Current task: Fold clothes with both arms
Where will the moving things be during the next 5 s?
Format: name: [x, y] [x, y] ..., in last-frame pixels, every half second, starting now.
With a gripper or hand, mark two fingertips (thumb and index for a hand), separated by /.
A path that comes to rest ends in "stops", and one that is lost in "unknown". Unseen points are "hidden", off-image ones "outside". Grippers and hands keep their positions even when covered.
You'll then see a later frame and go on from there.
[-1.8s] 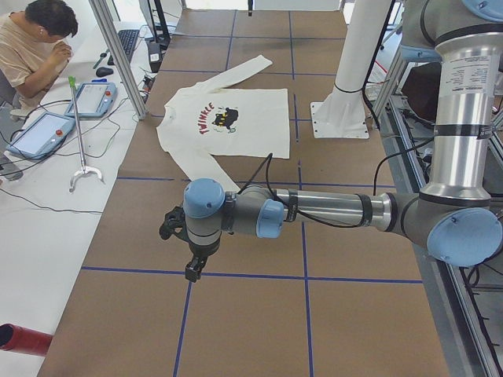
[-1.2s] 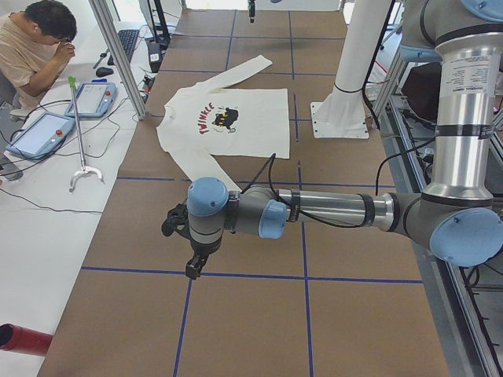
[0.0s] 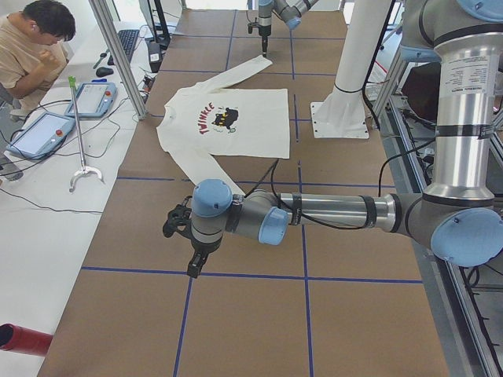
hand on the left: [49, 52]/[44, 50] [58, 60]/[58, 62] [67, 67]/[71, 72] [64, 64]/[70, 70] [62, 62]/[68, 67] [64, 63]/[70, 68] [66, 64]/[72, 68] [67, 64]/[72, 69] [67, 64]/[72, 69] [60, 66]/[65, 70] [51, 68]/[57, 72]
robot's left gripper: [197, 272]/[210, 246] [197, 272]/[211, 246] [197, 272]/[211, 246] [197, 272]/[210, 246] [196, 271]/[210, 245] [195, 268]/[210, 243] [194, 264]/[209, 239] [193, 263]/[208, 238] [198, 256]/[211, 231] [221, 239]/[226, 216] [233, 234]/[236, 213]
robot's right gripper: [265, 58]/[265, 52] [264, 59]/[265, 54] [261, 59]/[262, 54] [261, 59]/[262, 55] [261, 57]/[261, 57] [247, 61]/[247, 61] [231, 78]/[231, 78] [224, 126]/[224, 126] [224, 142]/[227, 138] [222, 120]/[229, 116] [225, 82]/[232, 80]

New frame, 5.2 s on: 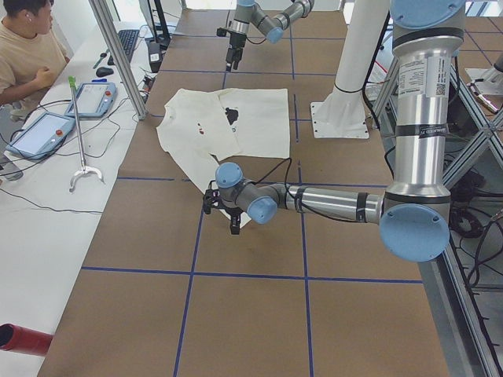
cream long-sleeve shirt: [222, 131] [222, 131] [222, 131] [222, 131] [222, 131] [222, 130] [223, 128] [224, 124] stops
hand on the left: [47, 68]/[53, 72] [38, 101]/[38, 107] [37, 103]/[36, 110] stops
robot's left gripper: [236, 232]/[239, 211] [239, 230]/[240, 213] [238, 233]/[239, 218] [238, 230]/[239, 219] [239, 228]/[240, 220] [240, 213]/[240, 213] [233, 147]/[233, 146] [225, 93]/[225, 93] [236, 77]/[236, 77] [234, 83]/[233, 72] [232, 109]/[232, 94]
robot's right gripper: [228, 74]/[234, 72] [230, 70]/[236, 68] [230, 70]/[236, 68] [230, 70]/[236, 68] [230, 70]/[236, 68] [231, 69]/[236, 68] [234, 57]/[240, 56] [241, 44]/[245, 42] [242, 41]/[246, 40] [243, 43]/[247, 42] [259, 68]/[263, 65]

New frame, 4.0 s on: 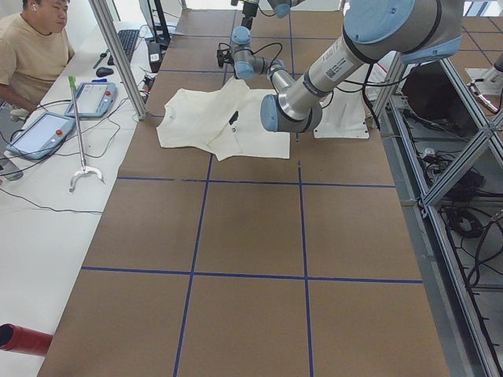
robot's left gripper: [236, 77]/[236, 77] [234, 82]/[233, 72] [232, 108]/[231, 92] [233, 123]/[232, 109] [233, 124]/[232, 110] [233, 124]/[232, 110] [233, 125]/[232, 111] [238, 129]/[236, 115] [275, 154]/[270, 141] [289, 159]/[283, 148] [291, 160]/[286, 151]
robot's right gripper: [242, 41]/[246, 40] [243, 43]/[247, 41] [257, 66]/[262, 64] [275, 86]/[280, 82] [281, 90]/[286, 86] [284, 92]/[289, 88] [287, 92]/[287, 91] [288, 91]/[288, 91] stops

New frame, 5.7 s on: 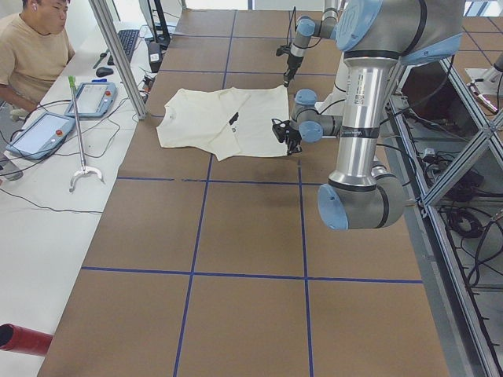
cream long-sleeve shirt: [225, 121] [230, 120] [236, 119] [233, 118] [224, 118] stops
robot's left gripper: [289, 153]/[289, 153] [310, 136]/[310, 136] [297, 128]/[297, 128] [250, 133]/[250, 133] [224, 141]/[224, 141] [206, 143]/[206, 142] [201, 150]/[200, 150] [201, 139]/[199, 133] [205, 136]/[203, 128] stops
robot's right gripper: [286, 87]/[286, 87] [301, 73]/[301, 73] [289, 68]/[289, 68] [250, 71]/[250, 71] [228, 75]/[228, 75] [215, 80]/[215, 80] [210, 84]/[211, 84] [220, 80]/[223, 77] [240, 83]/[246, 80] [246, 87]/[252, 84] [249, 88]/[251, 87]

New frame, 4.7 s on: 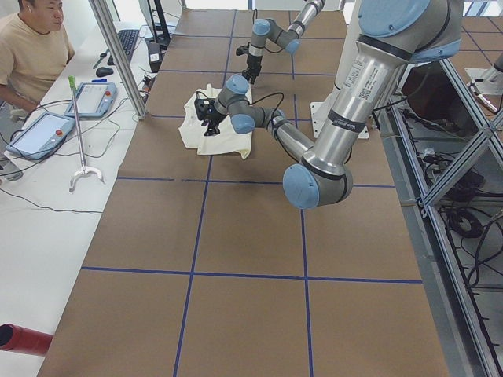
cream long-sleeve shirt: [219, 121] [224, 120] [229, 118] [245, 112] [265, 105] [283, 98] [283, 98] [283, 98] [281, 99] [271, 103] [253, 108]
robot's left gripper: [206, 135]/[203, 126] [206, 134]/[204, 125] [209, 128]/[207, 119] [217, 123]/[215, 114] [225, 120]/[222, 109] [254, 126]/[248, 116] [276, 132]/[269, 124] [275, 133]/[270, 127] [268, 130]/[268, 129] [241, 125]/[241, 124] [200, 118]/[199, 117]
robot's right gripper: [246, 88]/[252, 85] [251, 88]/[251, 88] [260, 87]/[260, 87] [306, 74]/[306, 74] [328, 73]/[328, 71] [289, 64]/[294, 62] [257, 58]/[265, 57] [253, 58]/[261, 58] stops

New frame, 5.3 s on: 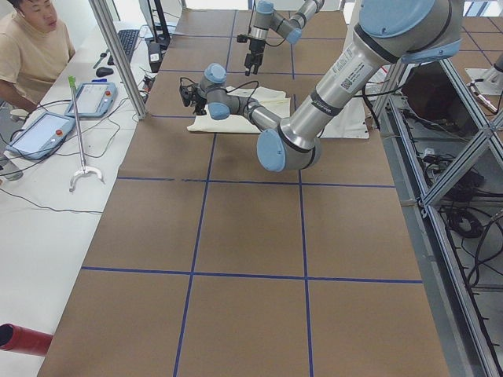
robot's left gripper: [193, 114]/[192, 111] [209, 109]/[206, 99] [211, 109]/[208, 99] [211, 109]/[209, 99] [211, 109]/[209, 99] [211, 109]/[209, 99] [212, 109]/[209, 99] [212, 110]/[210, 100] [213, 109]/[210, 99] [213, 106]/[211, 96] [214, 105]/[211, 95]
robot's right gripper: [248, 72]/[256, 71] [253, 97]/[258, 91] [265, 105]/[265, 95] [269, 104]/[267, 92] [269, 100]/[267, 87] [271, 86]/[268, 74] [274, 91]/[270, 80] [276, 100]/[272, 88] [276, 101]/[271, 89] [272, 91]/[267, 79] [275, 95]/[274, 83]

